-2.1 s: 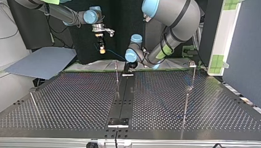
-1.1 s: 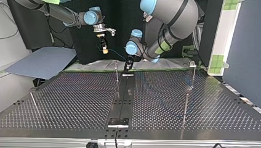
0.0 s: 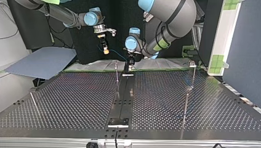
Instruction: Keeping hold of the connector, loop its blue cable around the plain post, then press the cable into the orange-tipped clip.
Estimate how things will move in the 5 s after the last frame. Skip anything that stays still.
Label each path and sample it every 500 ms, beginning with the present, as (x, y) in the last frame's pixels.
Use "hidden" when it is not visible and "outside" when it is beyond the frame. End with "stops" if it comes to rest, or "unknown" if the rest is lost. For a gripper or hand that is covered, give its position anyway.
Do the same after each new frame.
blue cable with connector: (160, 92) (160, 92) (160, 92) (160, 92) (159, 93) (159, 94) (159, 95) (159, 96) (157, 96) stops
robot's left gripper: (130, 68) (129, 68) (129, 66) (127, 66) (124, 63) (123, 63) (124, 65) (122, 70) (120, 75) (119, 77) (120, 77)
robot's right gripper: (107, 51) (106, 51) (106, 52) (105, 52) (104, 53) (104, 54) (102, 57) (100, 60) (99, 64) (98, 68) (96, 69)

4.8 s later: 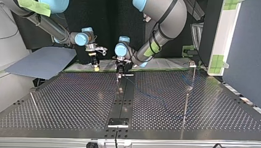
robot's left gripper: (120, 77) (122, 76) (125, 74) (124, 74) (126, 72) (127, 69) (123, 69) (125, 58) (121, 56) stops

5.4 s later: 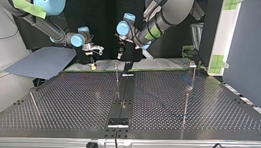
blue cable with connector: (155, 96) (155, 96) (155, 96) (155, 94) (156, 91) (156, 89) stops
robot's left gripper: (120, 57) (120, 56) (120, 56) (122, 56) (123, 54) (125, 52) (125, 51) (125, 53) (129, 56) (131, 57) (131, 57)
robot's right gripper: (94, 67) (94, 67) (94, 65) (98, 59) (103, 56) (105, 51) (104, 51) (103, 50) (104, 52) stops

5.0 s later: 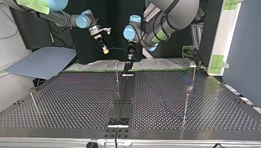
robot's left gripper: (131, 57) (131, 58) (130, 58) (129, 58) (132, 63) (134, 60) (138, 55) (132, 58) (131, 62) (134, 66) (137, 66)

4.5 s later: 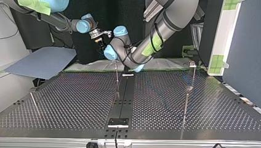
robot's left gripper: (134, 66) (137, 66) (137, 65) (136, 60) (134, 61) (136, 63) (134, 60) (134, 61) (135, 59) (137, 61) (139, 60)

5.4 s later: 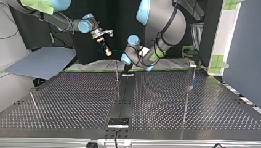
robot's left gripper: (139, 58) (138, 60) (139, 60) (138, 62) (140, 64) (138, 65) (136, 67) (133, 65) (131, 64) stops
robot's right gripper: (109, 53) (109, 53) (108, 54) (108, 54) (108, 54) (108, 54) (108, 54) (103, 56) (99, 57) stops

